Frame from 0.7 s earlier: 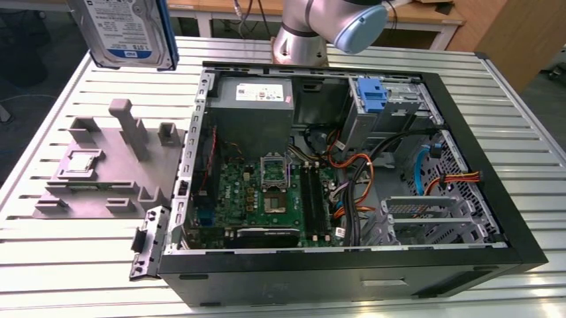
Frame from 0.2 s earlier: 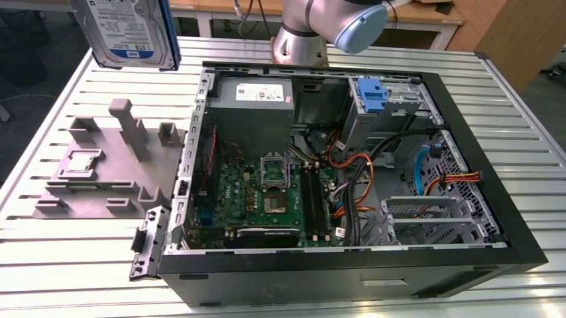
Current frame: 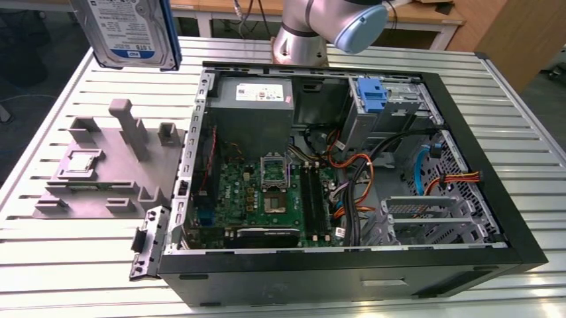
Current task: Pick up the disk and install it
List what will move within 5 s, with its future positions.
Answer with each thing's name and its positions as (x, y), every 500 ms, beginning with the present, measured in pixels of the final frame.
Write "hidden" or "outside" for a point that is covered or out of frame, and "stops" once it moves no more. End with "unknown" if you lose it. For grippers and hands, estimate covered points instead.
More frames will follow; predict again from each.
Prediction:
hard disk in blue caddy: (126, 21) (128, 21) (131, 21) (134, 21) (136, 21) (139, 21) (142, 21) (144, 21) (147, 21) stops

